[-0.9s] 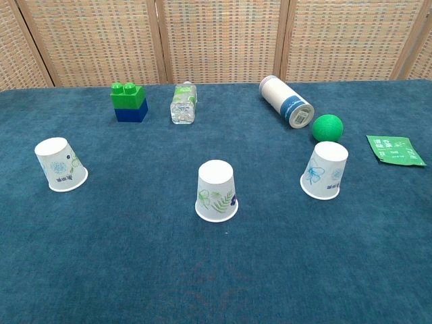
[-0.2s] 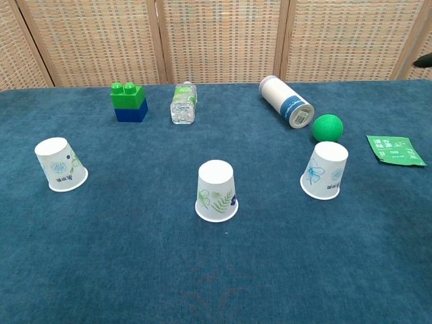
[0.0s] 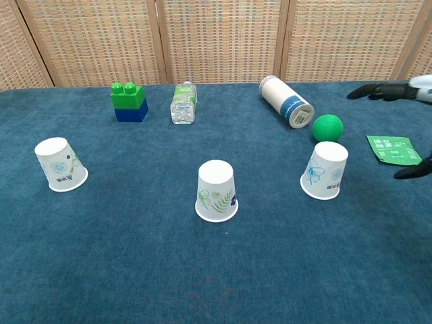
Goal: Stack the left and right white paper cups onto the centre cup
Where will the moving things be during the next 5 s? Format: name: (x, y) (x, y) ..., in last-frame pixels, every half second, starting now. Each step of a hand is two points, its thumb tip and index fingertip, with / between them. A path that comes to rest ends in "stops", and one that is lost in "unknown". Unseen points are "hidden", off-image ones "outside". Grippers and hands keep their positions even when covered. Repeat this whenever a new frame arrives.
white paper cup with blue flower print: (324, 171) (324, 171) (324, 171) (317, 162) (283, 145) (242, 145) (220, 153) (219, 166) (217, 184) stops
right robot hand: (395, 176)/(348, 97) (322, 180)/(290, 128) (334, 177)/(310, 141) (326, 167)/(312, 137) (293, 150)/(277, 116) (251, 151)/(233, 115) (226, 159)/(208, 124) (231, 168)/(202, 129) (257, 156)/(210, 94) (398, 117)/(375, 41) outside

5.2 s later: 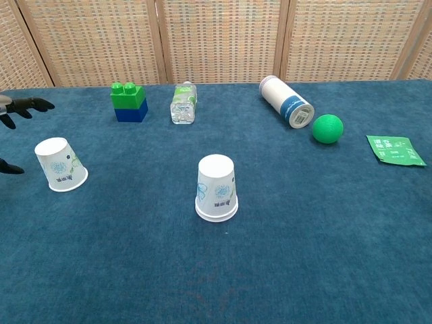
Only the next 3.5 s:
white paper cup with blue and green flower print: (61, 165) (60, 164) (83, 138) (141, 112) (188, 131) (210, 158) (216, 180) (216, 182)
left robot hand: (24, 171)/(54, 107) (48, 168)/(64, 136) (70, 142)/(81, 111) (123, 115)/(143, 80) (171, 132)/(196, 100) (194, 148)/(231, 102) (182, 132)/(232, 50) (155, 100)/(195, 1)

